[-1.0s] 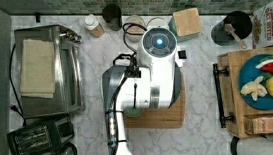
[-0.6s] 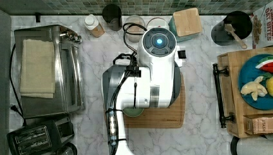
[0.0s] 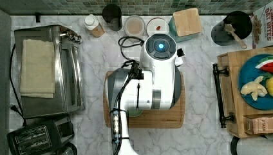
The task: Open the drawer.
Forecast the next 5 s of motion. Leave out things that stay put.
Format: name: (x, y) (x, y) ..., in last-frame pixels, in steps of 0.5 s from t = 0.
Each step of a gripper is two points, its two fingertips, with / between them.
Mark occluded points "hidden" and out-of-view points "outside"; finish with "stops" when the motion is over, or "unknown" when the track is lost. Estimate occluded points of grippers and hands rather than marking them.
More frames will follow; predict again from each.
wooden drawer with black handle: (255, 93) (255, 93) (255, 93) (255, 93) (255, 93) (255, 93) (255, 93) (255, 93) (255, 93) (252, 94) (242, 95)
gripper: (160, 80)/(140, 73) (171, 79)/(151, 79) (203, 84)/(182, 84) (221, 80)/(200, 81) (218, 80)/(198, 84) (228, 87)/(209, 91) (230, 94)/(211, 95) (228, 91)/(209, 91) (222, 92)/(204, 93) (221, 95)/(203, 96) (211, 97)/(193, 97)

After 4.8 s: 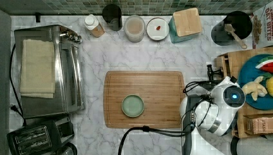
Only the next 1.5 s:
wooden drawer with black handle: (250, 94) (232, 96) (217, 98) (211, 98)
gripper: (217, 97)/(199, 98) (199, 98)/(181, 98) (177, 99)/(160, 99) (176, 99)/(159, 99)

